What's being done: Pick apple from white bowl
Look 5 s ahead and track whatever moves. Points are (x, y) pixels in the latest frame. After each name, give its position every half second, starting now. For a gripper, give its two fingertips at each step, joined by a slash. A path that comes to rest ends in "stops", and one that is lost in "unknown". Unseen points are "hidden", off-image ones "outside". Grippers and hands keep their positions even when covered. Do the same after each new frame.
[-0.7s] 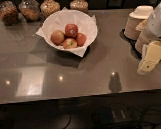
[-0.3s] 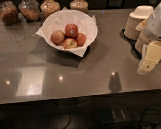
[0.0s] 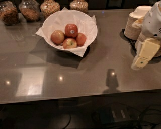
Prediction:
robot gripper: (135, 68)/(133, 25) (122, 58)/(123, 19) (110, 50)/(112, 13) (97, 47)/(100, 13) (84, 44)/(89, 11) (75, 42)/(83, 10) (73, 44)/(83, 11) (70, 44)/(82, 14) (69, 43)/(81, 16) (68, 42)/(79, 18) (67, 41)/(77, 19)

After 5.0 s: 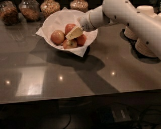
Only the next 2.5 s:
red apple with sticker: (71, 31) (71, 31) (71, 30) (71, 30) (71, 30) (71, 27)
robot gripper: (67, 41)/(77, 19) (65, 39)/(76, 21) (64, 37)/(74, 22) (63, 36)/(72, 24) (64, 35)/(71, 25) (64, 33)/(71, 22)

